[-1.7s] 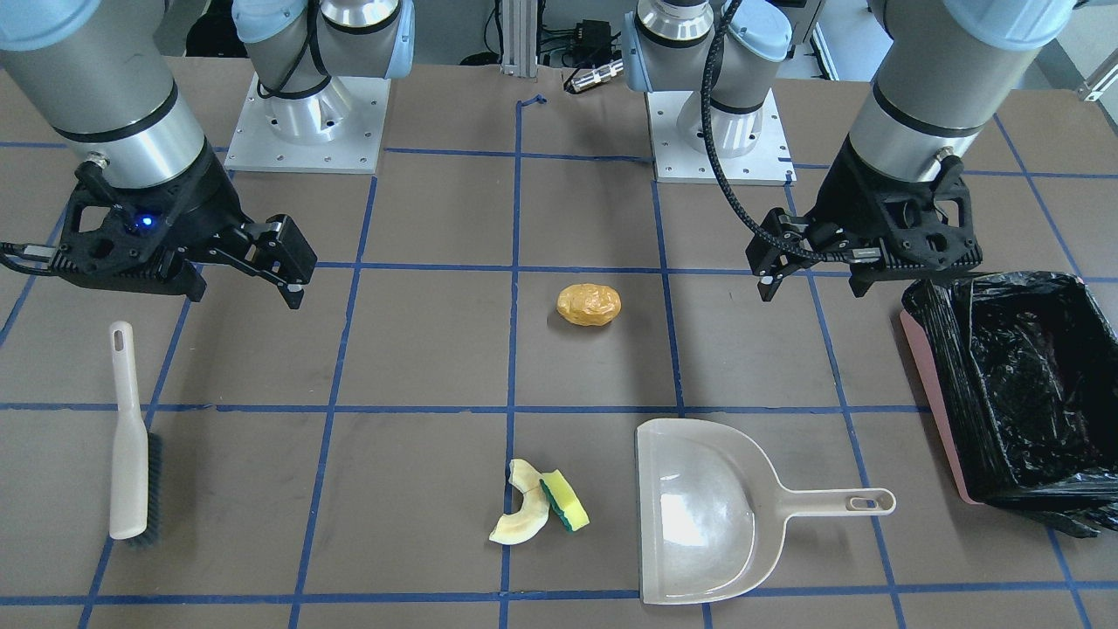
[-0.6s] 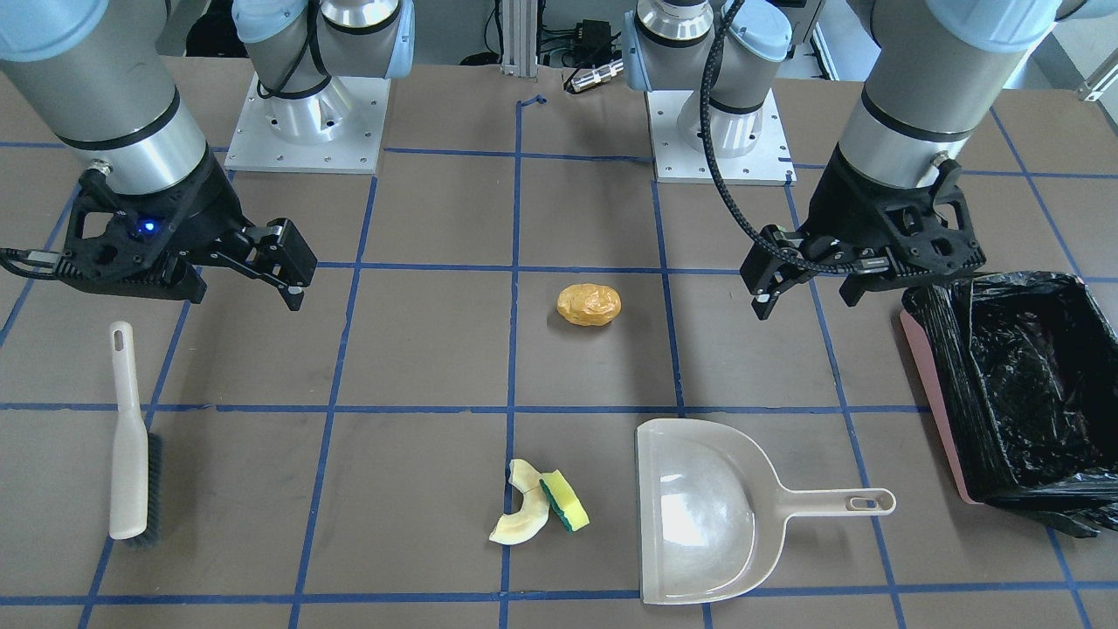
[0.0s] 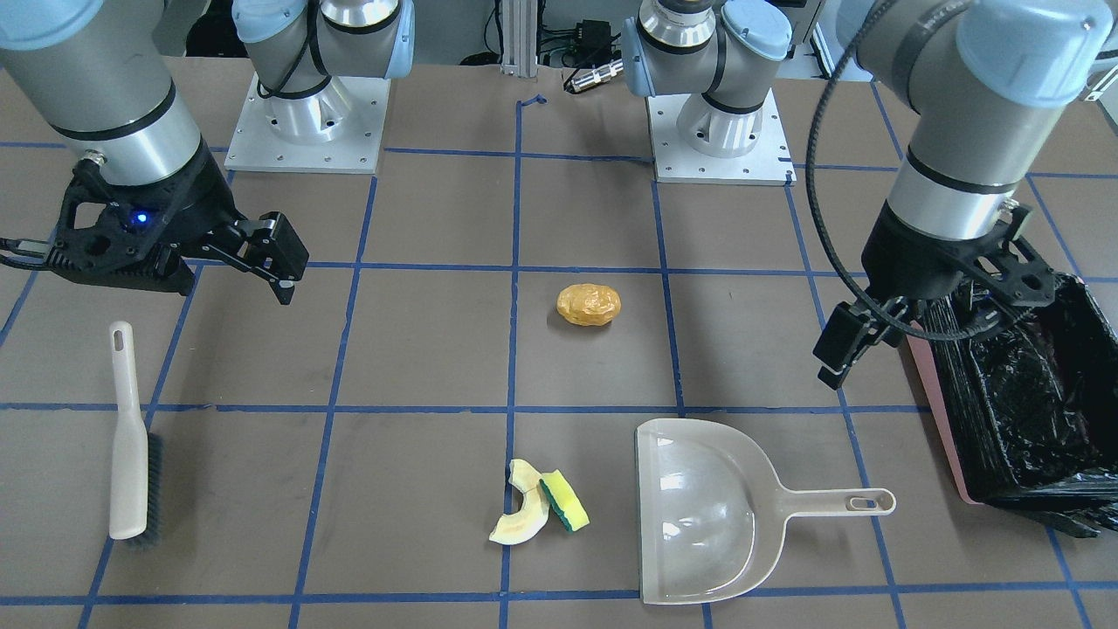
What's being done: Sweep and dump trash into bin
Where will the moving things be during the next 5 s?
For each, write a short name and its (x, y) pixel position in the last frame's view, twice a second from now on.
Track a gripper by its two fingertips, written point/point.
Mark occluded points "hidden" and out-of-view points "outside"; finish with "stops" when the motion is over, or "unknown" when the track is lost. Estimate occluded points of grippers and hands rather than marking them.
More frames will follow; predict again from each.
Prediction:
white hand brush: (131, 446) (131, 446) (131, 446) (131, 446) (131, 446) (131, 446) (129, 446) (123, 446) (118, 446) (154, 445) (245, 443)
beige dustpan: (728, 508) (728, 508) (728, 508) (728, 508) (729, 508) (730, 508) (723, 506) (707, 500) (692, 494) (682, 493) (679, 499)
robot's left gripper: (885, 353)/(842, 398) (870, 390)/(854, 450) (849, 441)/(849, 510) (851, 465)/(855, 535) (847, 475)/(852, 544) (850, 480)/(855, 544) (851, 510)/(855, 535) (836, 520)/(839, 545) (805, 509)/(805, 534) stops
robot's right gripper: (287, 298)/(196, 290) (250, 304)/(156, 300) (130, 315)/(35, 326) (136, 333)/(57, 353) (158, 352)/(85, 371) (154, 350)/(85, 367) (153, 349)/(90, 365) (150, 351)/(101, 364) (134, 356)/(113, 361) (127, 347)/(104, 350) (244, 349)/(222, 348)

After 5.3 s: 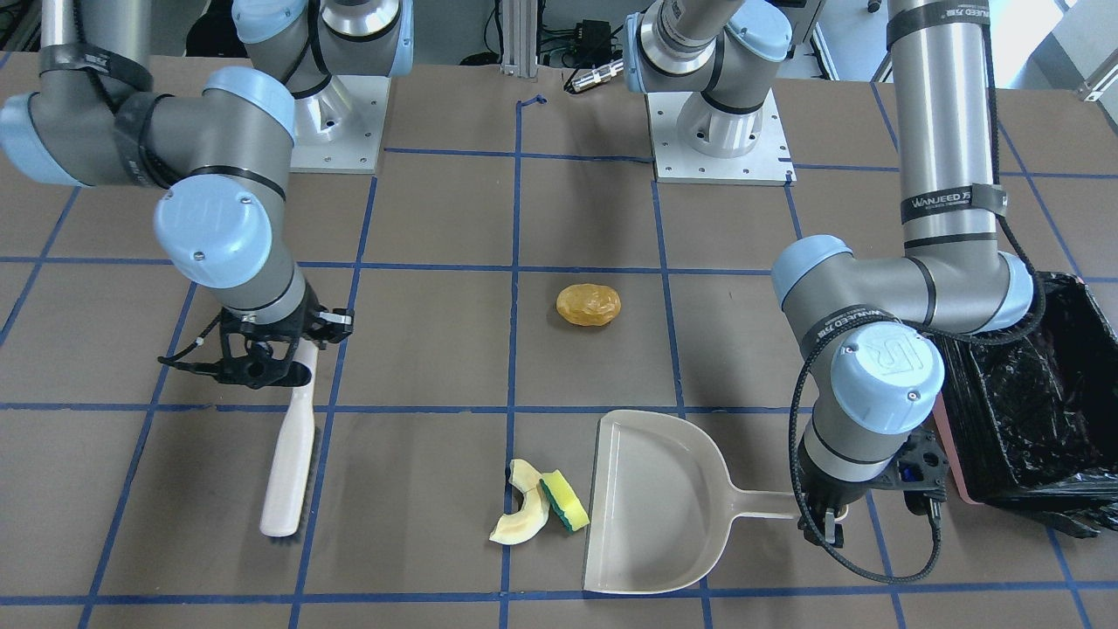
white hand brush: (292, 442) (372, 443) (452, 444) (520, 451) (572, 459) (504, 468) (443, 481) (508, 469) (585, 455) (612, 453) (617, 457)
beige dustpan: (678, 501) (677, 504) (676, 507) (676, 508) (676, 509) (676, 510) (673, 516) (668, 520) (663, 523) (666, 515) (671, 501)
yellow-green sponge: (564, 500) (564, 500) (566, 500) (588, 500) (609, 500) (614, 503) (614, 512) (629, 515) (646, 517) (656, 513) (662, 508)
pale curved melon slice: (524, 503) (524, 503) (524, 503) (527, 502) (529, 501) (529, 501) (529, 501) (565, 488) (605, 473) (627, 464) (643, 459)
robot's right gripper: (320, 343)/(299, 342) (417, 338)/(398, 338) (465, 346)/(446, 347) (503, 360)/(484, 362) (575, 355)/(557, 359) (543, 349)/(524, 352) (470, 374)/(450, 372) (508, 371)/(489, 370) (589, 353)/(571, 355) (608, 357)/(589, 360) (597, 335)/(577, 339)

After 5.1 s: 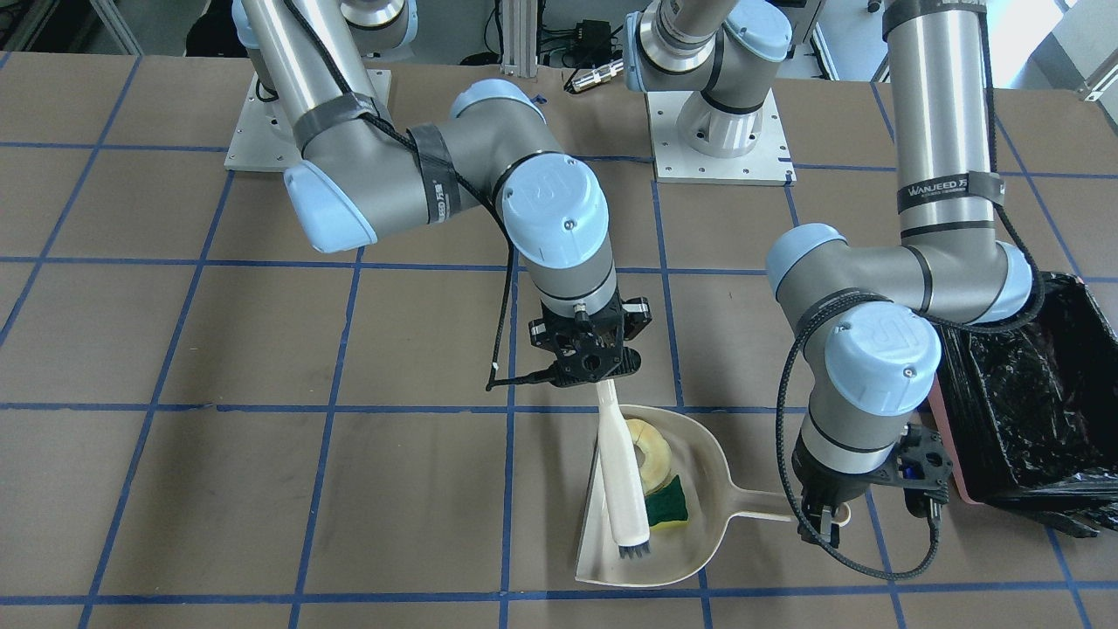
white hand brush: (618, 458) (545, 360) (480, 270) (526, 285) (572, 300) (616, 314) (598, 303) (580, 291) (561, 280) (574, 264) (588, 248)
beige dustpan: (673, 498) (695, 445) (716, 394) (709, 376) (702, 358) (695, 341) stops
yellow-green sponge: (664, 507) (686, 454) (707, 404) (701, 386) (696, 367) (690, 349) stops
pale curved melon slice: (646, 458) (672, 404) (697, 352) (692, 336) (687, 320) (683, 304) stops
golden bread roll: hidden hidden (590, 304) (613, 303) (636, 302) (658, 300) (638, 289) (618, 278) (598, 268) (601, 270) (605, 274)
robot's left gripper: (817, 504)/(816, 530) (848, 476)/(846, 500) (836, 400)/(832, 422) (820, 353)/(817, 373) (811, 351)/(809, 371) stops
robot's right gripper: (577, 315)/(557, 318) (518, 222)/(498, 222) (515, 180)/(497, 175) (555, 197)/(539, 189) (606, 226)/(592, 219) (642, 239)/(626, 237) (673, 257)/(656, 257) (626, 253)/(609, 249) (624, 215)/(610, 205) (637, 192)/(626, 180) (652, 173)/(642, 161)

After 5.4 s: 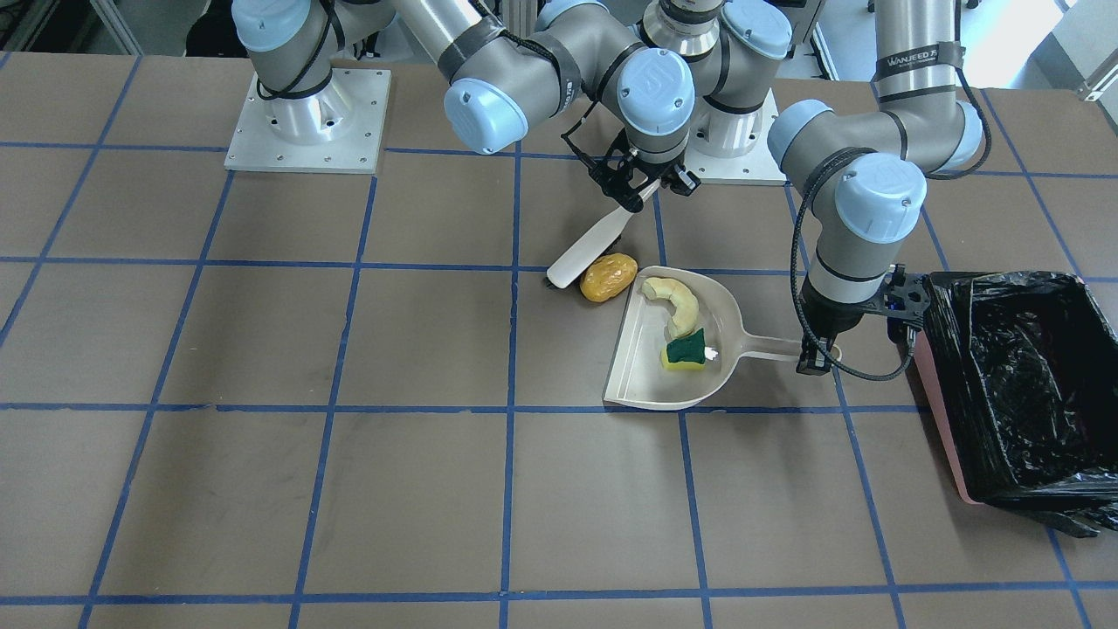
white hand brush: (599, 236) (610, 255) (621, 274) (632, 293) (521, 344) (404, 391) (286, 427) (169, 462) (114, 479) (115, 477) (119, 472)
beige dustpan: (690, 341) (688, 341) (687, 342) (685, 342) (687, 339) (723, 336) (840, 331) (958, 327) (1051, 328) (1096, 344) (1105, 376)
yellow-green sponge: (685, 351) (686, 360) (687, 368) (688, 377) (688, 378) (723, 378) (839, 374) (955, 370) (1048, 370) (1090, 372) hidden
pale curved melon slice: (676, 304) (684, 312) (691, 320) (698, 328) (701, 324) (737, 320) (853, 317) (969, 313) (1061, 313) (1101, 314) hidden
golden bread roll: (608, 276) (626, 297) (645, 317) (663, 338) (665, 337) (699, 334) (814, 327) (928, 321) (1023, 320) (1072, 327) (1084, 341)
robot's left gripper: (803, 356)/(801, 375) (803, 356)/(801, 376) (802, 357)/(800, 376) (800, 359)/(798, 378) (803, 361)/(800, 381) (838, 367)/(836, 390) (969, 381)/(972, 405) outside outside outside outside
robot's right gripper: (665, 181)/(654, 171) (686, 195)/(671, 189) (689, 211)/(673, 207) (651, 227)/(636, 223) (543, 260)/(525, 256) (378, 338)/(358, 334) (221, 386)/(201, 383) (163, 385)/(141, 384) (150, 381)/(128, 381) (149, 385)/(125, 384) (156, 388)/(104, 386)

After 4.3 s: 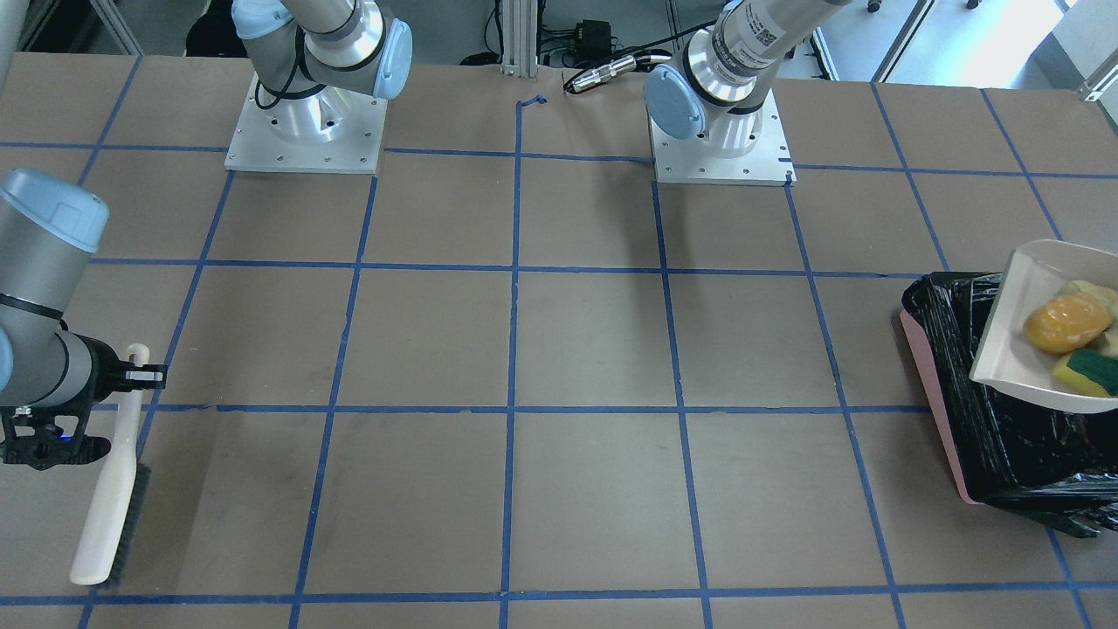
beige dustpan: (1092, 330) (1101, 362) (1111, 395) (1116, 417) (1116, 408) (1116, 398) (1116, 395) (1116, 391) (1116, 388) stops
yellow-green sponge: (1090, 372) hidden hidden hidden hidden hidden hidden hidden hidden hidden (1015, 454)
pale curved melon slice: (1101, 314) hidden hidden hidden hidden (1052, 407) (1048, 403) stops
golden bread roll: (1067, 321) (1079, 335) (1091, 349) (1092, 364) (1054, 384) (1017, 404) (1016, 399) stops
robot's right gripper: (150, 382)/(128, 381) (157, 387)/(110, 385) (150, 390)/(94, 387) (110, 374)/(21, 367) (102, 296)/(1, 288) (221, 291)/(125, 288) (277, 284)/(185, 287) (281, 283)/(189, 286) (285, 282)/(195, 285) (291, 275)/(203, 278) (291, 278)/(203, 281)

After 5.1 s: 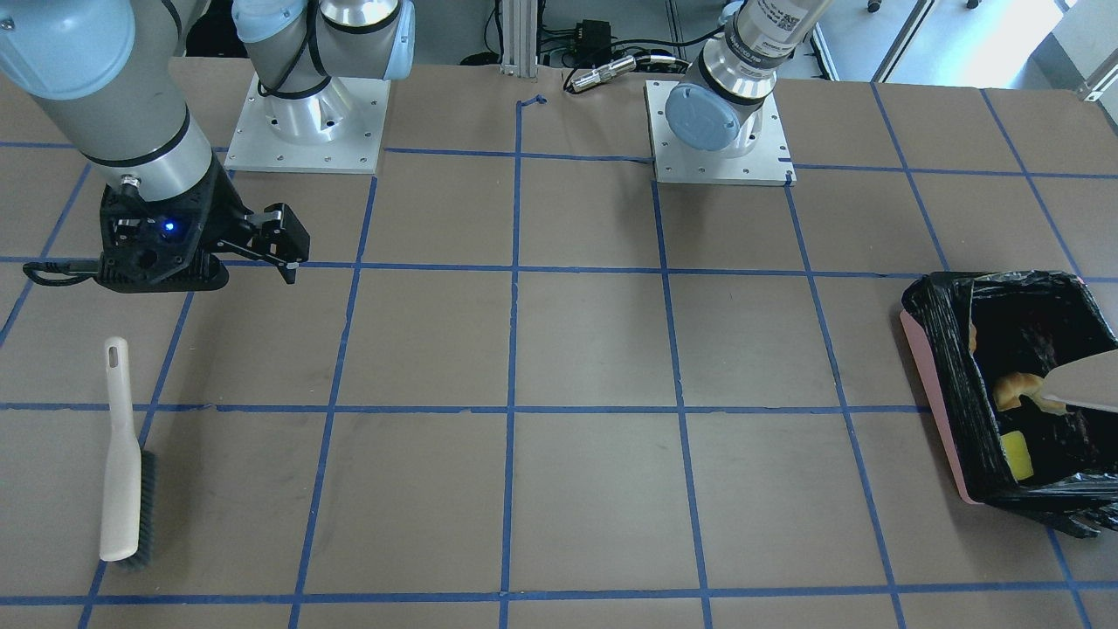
beige dustpan: (1116, 379) (1105, 384) (1062, 394) (1015, 405) (868, 422) (813, 463) (775, 509) (752, 522) (738, 516) (732, 510) (726, 505)
robot's left gripper: outside outside outside outside (1034, 448)/(1033, 471) (948, 472)/(953, 498) (913, 501)/(922, 528) (868, 510)/(877, 536) (857, 504)/(864, 530) (854, 503)/(860, 529) (849, 494)/(855, 520)
robot's right gripper: (291, 278)/(204, 281) (291, 277)/(203, 280) (290, 276)/(202, 278) (291, 276)/(204, 272) (315, 277)/(230, 270) (311, 282)/(226, 274) (310, 281)/(226, 272) (312, 283)/(227, 275) stops

